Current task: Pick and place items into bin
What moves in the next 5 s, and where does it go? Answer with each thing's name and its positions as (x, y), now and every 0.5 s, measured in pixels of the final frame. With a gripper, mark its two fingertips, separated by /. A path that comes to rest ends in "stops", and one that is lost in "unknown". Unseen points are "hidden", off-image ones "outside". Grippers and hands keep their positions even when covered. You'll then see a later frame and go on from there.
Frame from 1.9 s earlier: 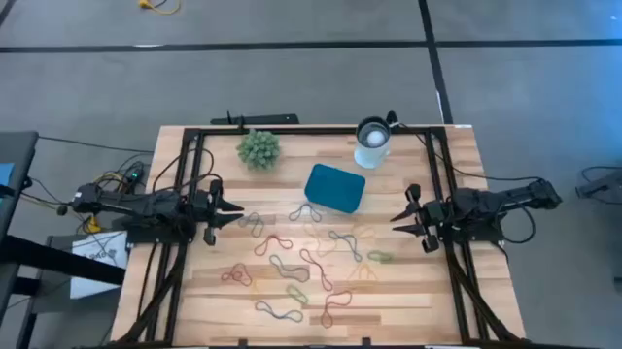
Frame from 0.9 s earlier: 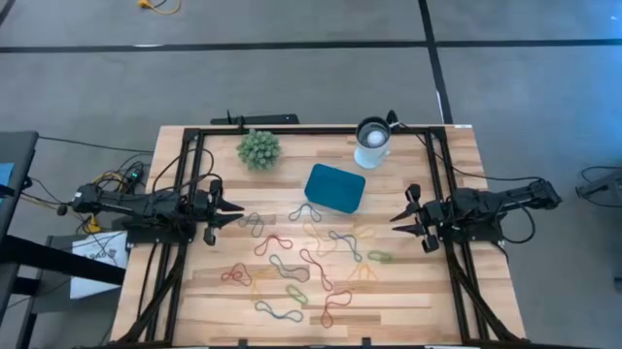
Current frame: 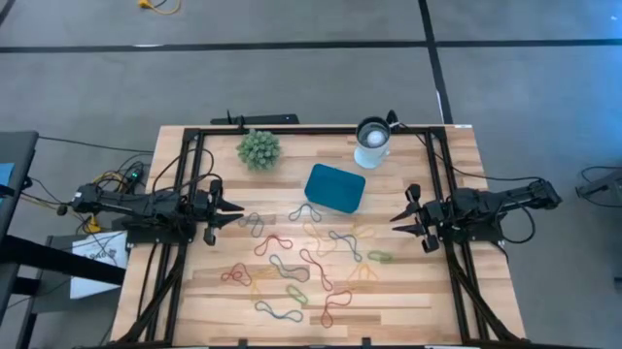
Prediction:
blue rubber band: (252, 224) (252, 224) (252, 224) (252, 224) (252, 224) (252, 224) (256, 222) (273, 211) (290, 201) (305, 196) (320, 192)
robot's left gripper: (244, 211)/(244, 215) (244, 210)/(244, 215) (244, 210)/(244, 215) (250, 218)/(249, 223) (247, 216)/(248, 220) (245, 216)/(247, 220) (247, 220)/(247, 220) (266, 218)/(266, 218) (297, 185)/(297, 185) (324, 173)/(324, 173) (318, 168)/(318, 170)

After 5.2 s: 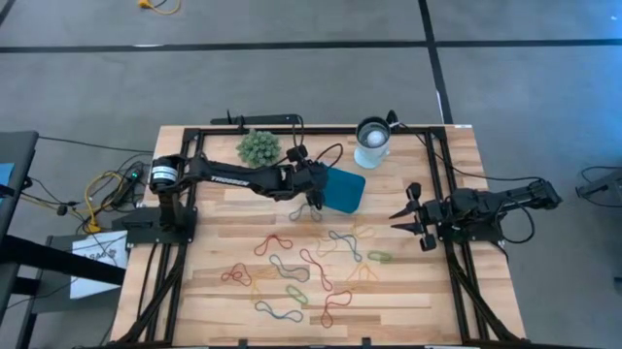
blue rubber band: (305, 212) (305, 212) (305, 212) (305, 212) (305, 212) (305, 212) (306, 212) (311, 198) (317, 183) (322, 180) (324, 183)
robot's left gripper: (317, 166)/(319, 171) (289, 192)/(289, 195) (247, 184)/(249, 187) (291, 214)/(291, 217) (302, 204)/(304, 207) (299, 205)/(301, 208) (301, 206)/(301, 206) (312, 195)/(312, 195) (315, 164)/(315, 164) (323, 172)/(323, 172) (321, 172)/(322, 175)

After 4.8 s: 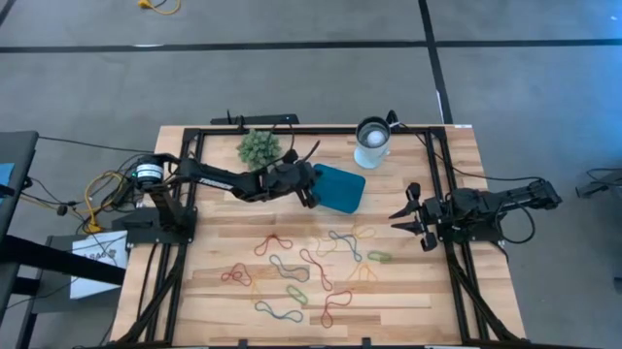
blue rubber band: (347, 243) (347, 243) (347, 243) (347, 243) (346, 243) (343, 243) (340, 243) (333, 217) (322, 178) stops
robot's left gripper: (322, 173)/(322, 173) (327, 168)/(330, 175) (329, 151)/(333, 159) (291, 176)/(294, 184) (278, 179)/(283, 187) (256, 167)/(261, 175) stops
robot's right gripper: (391, 225)/(389, 218) (387, 228)/(386, 221) (371, 229)/(370, 222) (353, 239)/(352, 233) (339, 242)/(339, 236) (335, 237)/(336, 232) (337, 242)/(337, 241) (328, 201)/(328, 201) (312, 168)/(312, 168) (308, 170)/(308, 170) (309, 174)/(312, 167)

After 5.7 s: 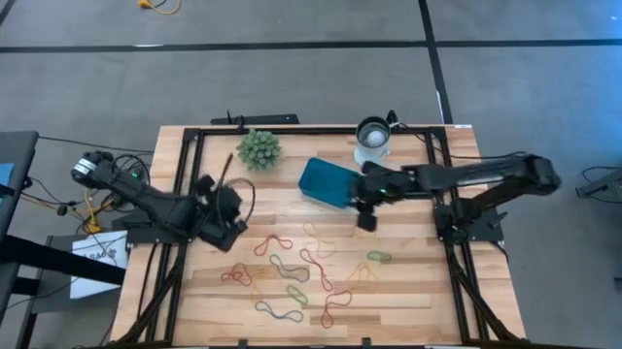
red rubber band: (237, 274) (237, 274) (237, 274) (238, 274) (239, 274) (270, 237) (311, 183) (322, 175) (327, 180) stops
robot's left gripper: (238, 195)/(243, 201) (248, 239)/(250, 246) (231, 259)/(235, 264) (233, 265)/(237, 270) (231, 265)/(232, 266) (277, 225)/(277, 225) (314, 165)/(314, 165) (321, 163)/(321, 163) (330, 172)/(330, 172) (328, 171)/(330, 177) (323, 171)/(325, 178)
robot's right gripper: (347, 205)/(348, 198) (368, 233)/(366, 226) (360, 243)/(358, 236) (354, 238)/(353, 231) (353, 235)/(352, 228) (350, 233)/(349, 227) (354, 241)/(353, 234) (359, 247)/(358, 240) stops

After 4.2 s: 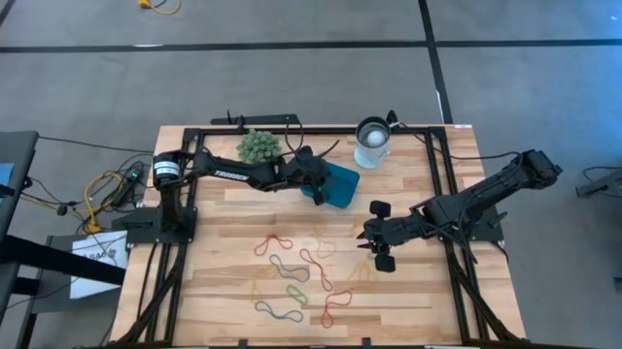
red rubber band: (273, 244) (273, 244) (273, 244) (273, 244) (274, 244) (274, 244) (297, 216) (317, 191) (324, 182) stops
robot's left gripper: (330, 173)/(330, 173) (329, 170)/(332, 177) (297, 172)/(300, 178) (274, 203)/(277, 208) (274, 230)/(275, 235) (276, 236)/(277, 241) (282, 243)/(282, 243) (323, 177)/(323, 177) (326, 174)/(326, 175) (326, 174)/(329, 180) (313, 166)/(315, 173)
robot's right gripper: (359, 246)/(358, 238) (359, 245)/(359, 238) (360, 245)/(360, 238) (354, 245)/(354, 238) (356, 246)/(355, 239) (356, 246)/(356, 239) (356, 246)/(355, 239) (355, 246)/(354, 239) (355, 246)/(354, 239) (355, 246)/(354, 239) (342, 253)/(341, 247)

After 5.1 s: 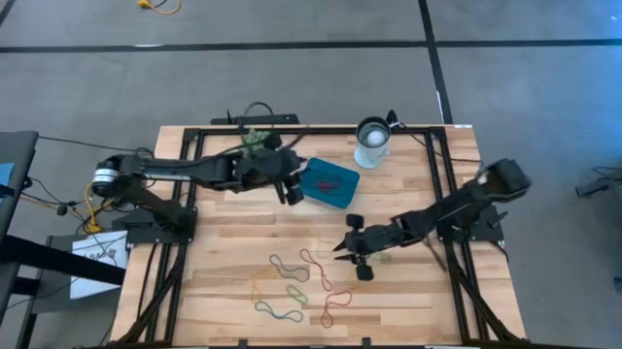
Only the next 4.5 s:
red rubber band: (317, 269) (317, 269) (317, 269) (317, 269) (321, 247) (324, 225) (327, 189) (327, 184) stops
robot's left gripper: (307, 160)/(310, 167) (296, 168)/(299, 175) (292, 174)/(295, 180) (292, 174)/(295, 181) (292, 174)/(295, 181) (290, 169)/(293, 175) (283, 157)/(288, 163) (282, 158)/(287, 164) (297, 194)/(299, 201) (299, 216)/(301, 223)
robot's right gripper: (335, 258)/(333, 251) (319, 273)/(318, 266) (316, 270)/(316, 266) (323, 263)/(323, 259) (321, 259)/(321, 258) (332, 202)/(332, 202) (335, 176)/(335, 176) (330, 178)/(330, 177) (362, 201)/(362, 201) (358, 274)/(358, 272)

